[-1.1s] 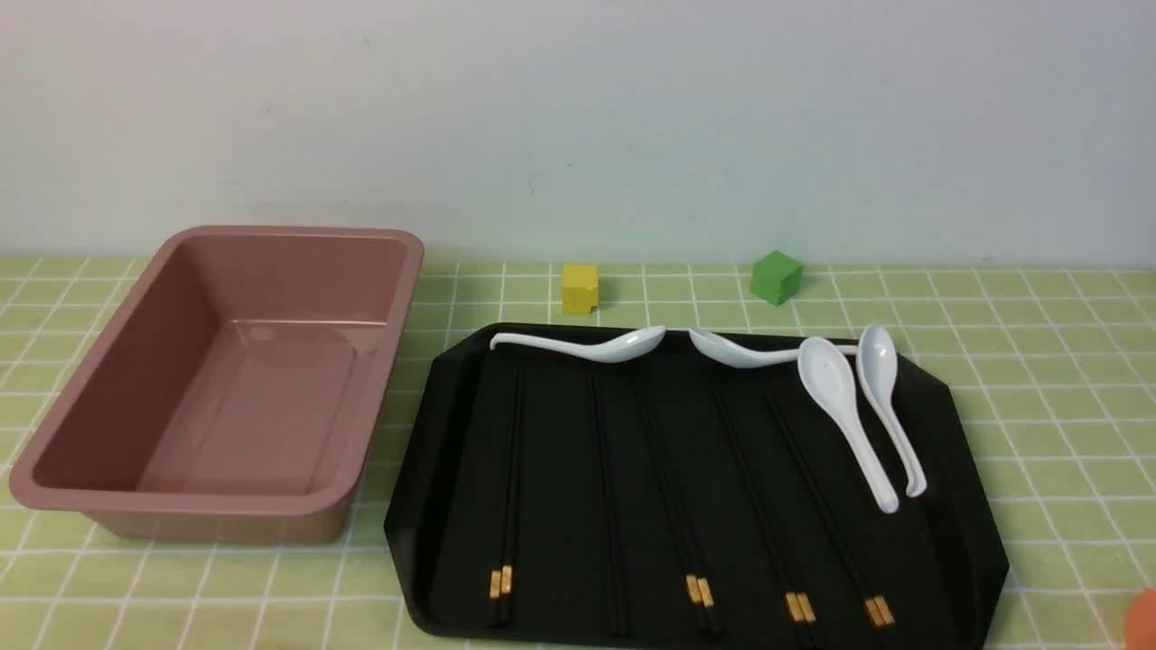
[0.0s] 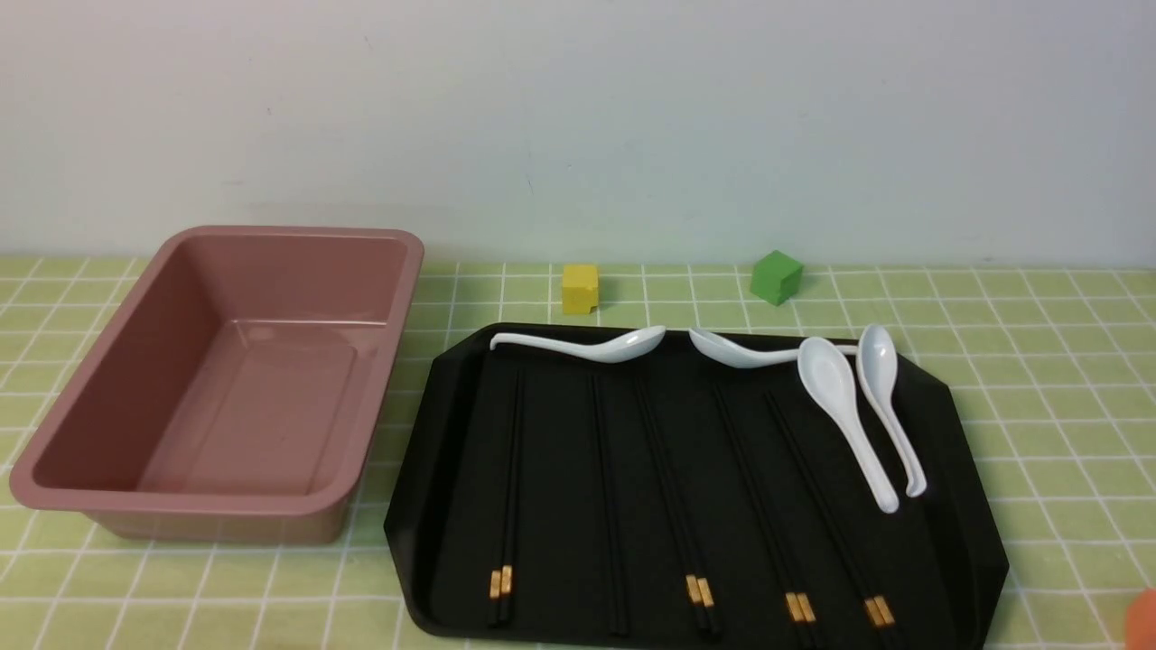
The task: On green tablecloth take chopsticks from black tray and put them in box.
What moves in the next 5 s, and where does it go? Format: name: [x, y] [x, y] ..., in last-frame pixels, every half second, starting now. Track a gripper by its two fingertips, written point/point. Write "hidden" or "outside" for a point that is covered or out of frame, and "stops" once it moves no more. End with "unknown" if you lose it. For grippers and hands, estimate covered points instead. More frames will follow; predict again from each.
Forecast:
pair of black chopsticks with gold bands: [509, 495] [509, 495] [509, 495] [509, 495] [509, 495] [491, 484] [351, 405] [212, 327] [246, 390] [251, 414] [251, 415]
robot's left gripper: outside outside [88, 634]/[77, 612] [218, 611]/[218, 611] [477, 554]/[486, 552] [485, 532]/[529, 532] [517, 517]/[534, 516] [207, 293]/[229, 289] [236, 399]/[266, 393] [197, 326]/[197, 326] [116, 445]/[116, 445]

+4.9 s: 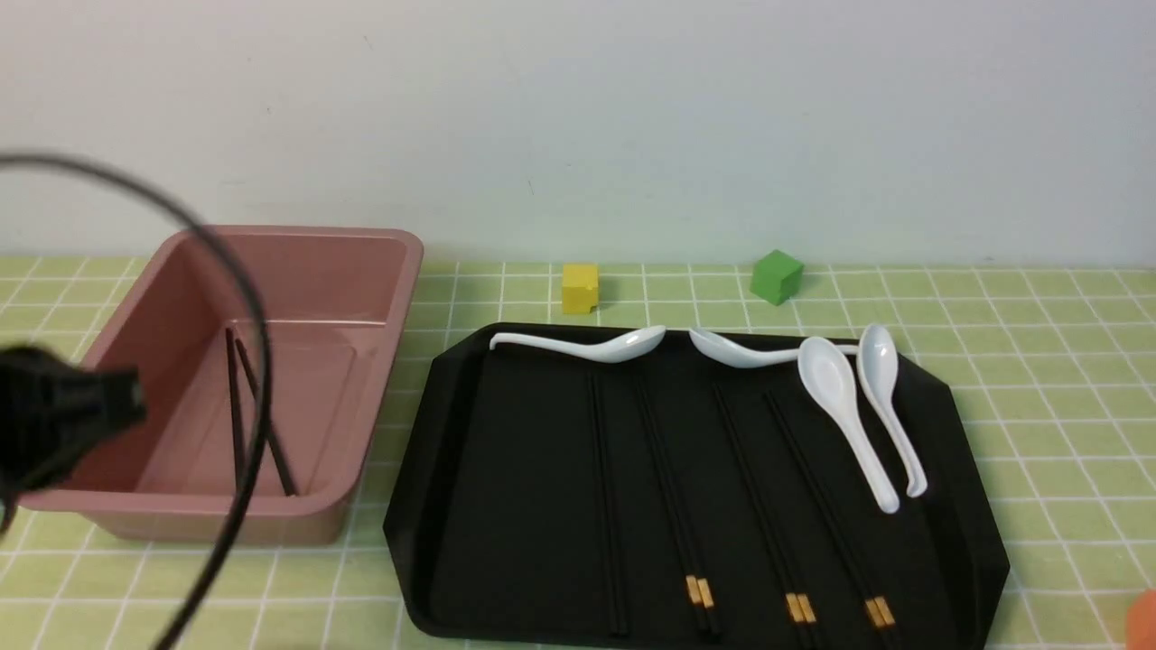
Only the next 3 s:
robot's left gripper: [122, 388]/[122, 388] outside outside [55, 648]/[55, 648] outside stops

